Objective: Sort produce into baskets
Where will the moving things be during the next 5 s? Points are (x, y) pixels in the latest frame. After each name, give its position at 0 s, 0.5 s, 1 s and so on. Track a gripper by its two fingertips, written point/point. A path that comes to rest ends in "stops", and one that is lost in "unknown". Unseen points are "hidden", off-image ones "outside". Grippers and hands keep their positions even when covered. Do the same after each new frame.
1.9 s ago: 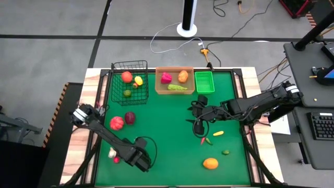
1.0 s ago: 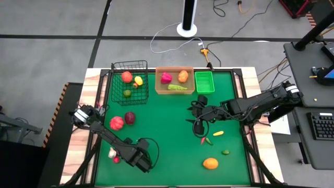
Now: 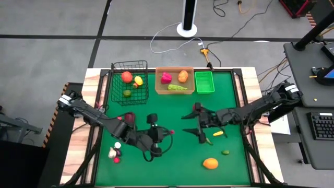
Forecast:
small red chili pepper: (171, 132) (177, 134) (177, 134) (177, 132) (177, 128) (178, 118) hidden hidden hidden hidden (201, 86)
robot's left gripper: (170, 133)/(170, 134) (178, 135)/(178, 135) (177, 134)/(177, 134) (177, 132)/(177, 133) (176, 131)/(177, 133) (166, 122)/(168, 129) (163, 121)/(166, 128) stops
robot's right gripper: (182, 129)/(181, 119) (181, 135)/(179, 125) (178, 135)/(176, 126) (177, 133)/(177, 128) (177, 131)/(177, 130) (179, 109)/(179, 108) (201, 77)/(202, 77) (204, 78)/(206, 77) (201, 81)/(205, 79) (194, 101)/(199, 96) (196, 109)/(204, 104)

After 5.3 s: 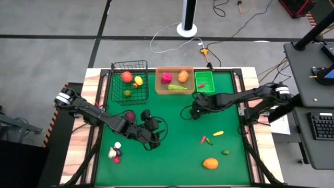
red apple: hidden hidden hidden hidden (189, 107) (169, 105) (150, 94) (144, 92) (139, 93) (136, 95) (137, 95)
robot's left gripper: (162, 122)/(165, 129) (162, 122)/(165, 129) (162, 122)/(165, 129) (162, 122)/(164, 129) (152, 117)/(155, 124) (140, 105)/(144, 112) (129, 92)/(134, 98) (125, 89)/(130, 95) (126, 90)/(131, 97) (127, 92)/(132, 98) (134, 109)/(137, 115)
robot's right gripper: (196, 110)/(205, 105) (194, 109)/(203, 104) (193, 109)/(201, 105) (193, 110)/(200, 106) (187, 111)/(193, 105) (169, 108)/(173, 101) (148, 98)/(153, 89) (139, 95)/(143, 86) (140, 96)/(145, 87) (141, 96)/(145, 87) (154, 100)/(158, 89)

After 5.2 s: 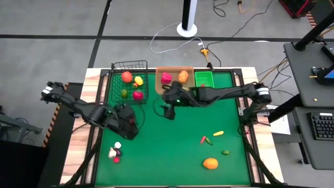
white mushroom: (117, 145) hidden hidden hidden hidden hidden hidden hidden hidden hidden (145, 146)
robot's left gripper: (134, 119)/(138, 125) (126, 142)/(131, 147) (117, 146)/(122, 152) (115, 143)/(121, 148) (115, 142)/(123, 148) (114, 144)/(121, 148) (115, 144)/(122, 149) (114, 143)/(121, 148) (115, 143)/(121, 148) (118, 145)/(120, 147) (140, 144)/(142, 147)
robot's right gripper: (160, 105)/(164, 94) (172, 114)/(175, 103) (174, 120)/(176, 108) (174, 121)/(176, 108) (174, 121)/(176, 108) (174, 121)/(176, 108) (174, 120)/(176, 109) (174, 120)/(176, 109) (174, 120)/(176, 109) (174, 120)/(176, 109) (176, 127)/(178, 115)

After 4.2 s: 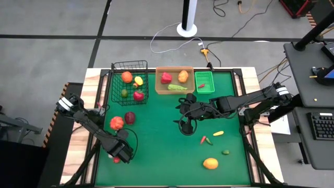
white mushroom: hidden hidden (147, 145) (156, 142) (165, 139) (171, 136) (171, 135) (172, 134) (172, 133) (177, 122) hidden
robot's left gripper: (116, 144)/(120, 147) (123, 146)/(125, 148) (150, 145)/(151, 148) (166, 146)/(166, 149) (172, 138)/(172, 142) (172, 134)/(172, 138) (173, 133)/(173, 137) (173, 133)/(173, 137) (173, 130)/(174, 135) (172, 129)/(172, 137) (165, 129)/(166, 136)
robot's right gripper: (174, 120)/(176, 109) (175, 122)/(177, 110) (177, 133)/(178, 120) (176, 142)/(175, 129) (175, 143)/(174, 131) (174, 143)/(173, 131) (173, 140)/(172, 129) (172, 135)/(172, 129) (172, 133)/(172, 133) (175, 129)/(175, 129) (187, 105)/(187, 105)

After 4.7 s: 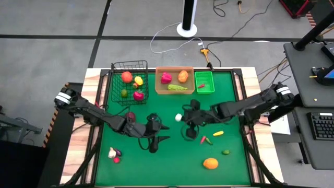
robot's left gripper: (170, 129)/(170, 137) (163, 129)/(164, 136) (162, 128)/(163, 135) (162, 128)/(163, 135) (162, 128)/(164, 134) (153, 126)/(157, 132) (145, 124)/(150, 128) (130, 119)/(136, 121) (130, 117)/(136, 119) (125, 116)/(135, 118) (125, 115)/(135, 117)
robot's right gripper: (180, 119)/(180, 119) (191, 94)/(191, 94) (203, 83)/(203, 83) (203, 85)/(204, 85) (201, 84)/(205, 82) (199, 81)/(202, 79) (193, 87)/(197, 83) (190, 92)/(194, 88) stops

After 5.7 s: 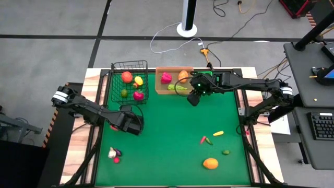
dark red fruit: hidden hidden hidden hidden (147, 118) (144, 111) (137, 94) (133, 85) stops
robot's left gripper: (126, 116)/(135, 118) (127, 116)/(136, 119) (127, 116)/(136, 119) (130, 119)/(138, 122) (142, 114)/(149, 120) (144, 109)/(148, 118) (134, 87)/(138, 96) (131, 78)/(134, 86) (130, 77)/(134, 84) (130, 79)/(134, 86) (132, 79)/(136, 86)
robot's right gripper: (190, 93)/(194, 89) (190, 93)/(194, 89) (190, 93)/(194, 89) (190, 93)/(194, 89) (189, 98)/(192, 93) (186, 106)/(188, 101) stops

